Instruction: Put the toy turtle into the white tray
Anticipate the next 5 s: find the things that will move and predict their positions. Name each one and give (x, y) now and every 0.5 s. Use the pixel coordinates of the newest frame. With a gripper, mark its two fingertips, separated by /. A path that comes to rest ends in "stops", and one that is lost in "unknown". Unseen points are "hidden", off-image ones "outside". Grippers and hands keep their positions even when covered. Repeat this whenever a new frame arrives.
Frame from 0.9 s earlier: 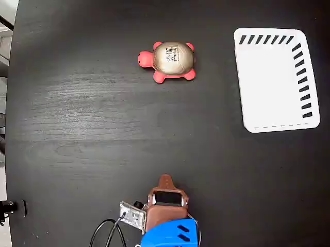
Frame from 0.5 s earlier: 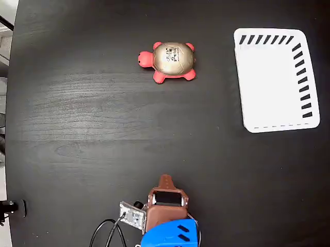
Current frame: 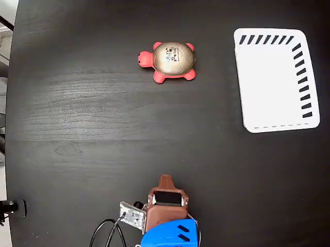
red toy turtle with gold shell: (169, 62) (169, 62) (169, 62) (169, 62) (169, 62) (169, 62) (169, 62) (169, 62) (170, 63) (195, 66) (229, 70)
brown robot gripper: (166, 175)/(166, 180) (166, 175)/(166, 180) (167, 143)/(168, 152) (170, 108)/(170, 122) (172, 73)/(172, 93) (171, 35)/(172, 86) (171, 31)/(172, 83) (170, 34)/(172, 81) (170, 44)/(172, 78) (199, 52)/(195, 82) (237, 58)/(227, 87)

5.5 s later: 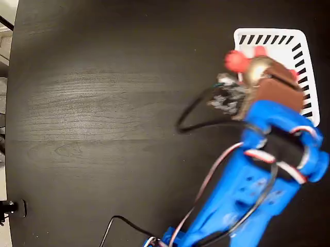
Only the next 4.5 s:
red toy turtle with gold shell: (261, 74) (269, 73) (276, 72) (274, 70) stops
brown robot gripper: (273, 64)/(257, 92) (281, 64)/(264, 89) (288, 63)/(270, 87) (293, 58)/(271, 87) (293, 58)/(269, 87) (255, 66)/(241, 93) (181, 88)/(180, 104) (161, 139)/(161, 147) (159, 169)/(160, 174) (164, 176)/(165, 180)

